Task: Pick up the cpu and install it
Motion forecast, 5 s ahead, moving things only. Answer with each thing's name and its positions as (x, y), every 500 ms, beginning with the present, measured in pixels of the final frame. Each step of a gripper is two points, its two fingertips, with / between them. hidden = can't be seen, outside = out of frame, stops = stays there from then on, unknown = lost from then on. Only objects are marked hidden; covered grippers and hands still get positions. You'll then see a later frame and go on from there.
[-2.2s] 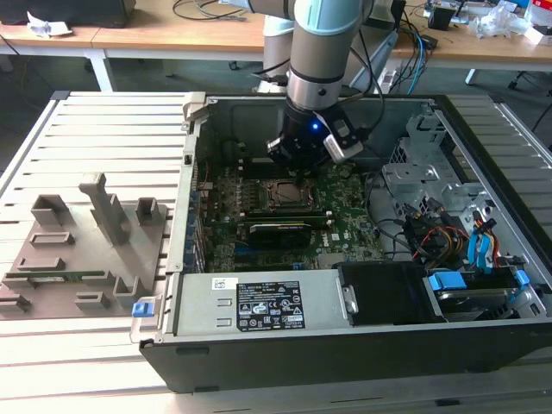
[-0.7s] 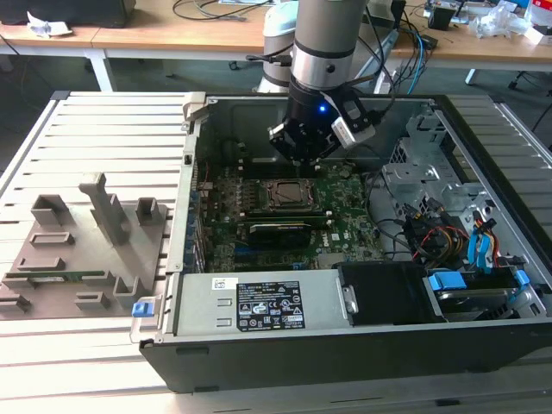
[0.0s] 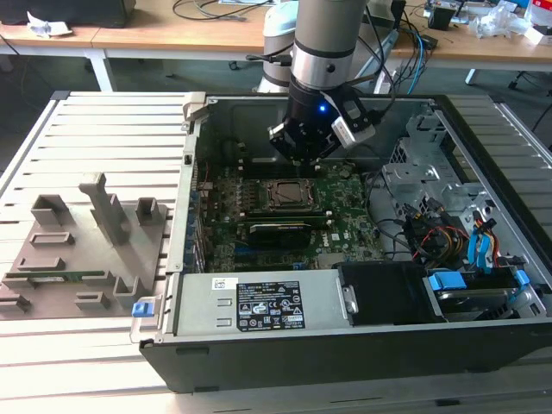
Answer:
metal CPU socket lever: (310, 196) (310, 196) (310, 196) (310, 196) (306, 197) (299, 199) (295, 201) (292, 204) stops
gripper: (301, 183)/(300, 183) (301, 183)/(300, 183) (302, 191)/(301, 191) (303, 197)/(302, 197) (299, 204)/(299, 204) (287, 206)/(287, 206) (277, 209)/(277, 209) (273, 213)/(273, 213) (270, 215)/(270, 215) stops

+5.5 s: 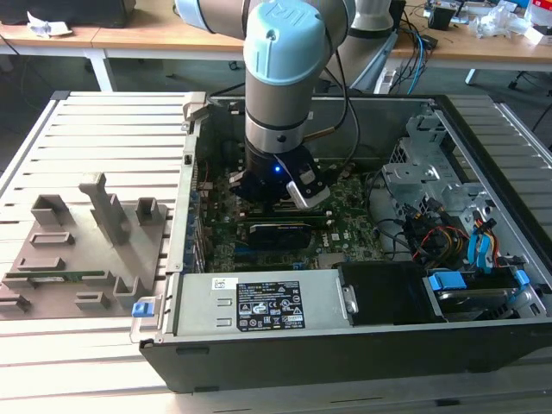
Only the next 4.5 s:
gripper: (266, 219)/(266, 219) (266, 218)/(265, 218) (264, 218)/(264, 218) (262, 218)/(262, 218) (260, 218)/(260, 218) (261, 218)/(260, 218) (262, 216)/(261, 216) (267, 213)/(267, 213) (279, 210)/(279, 210) (291, 200)/(291, 200)

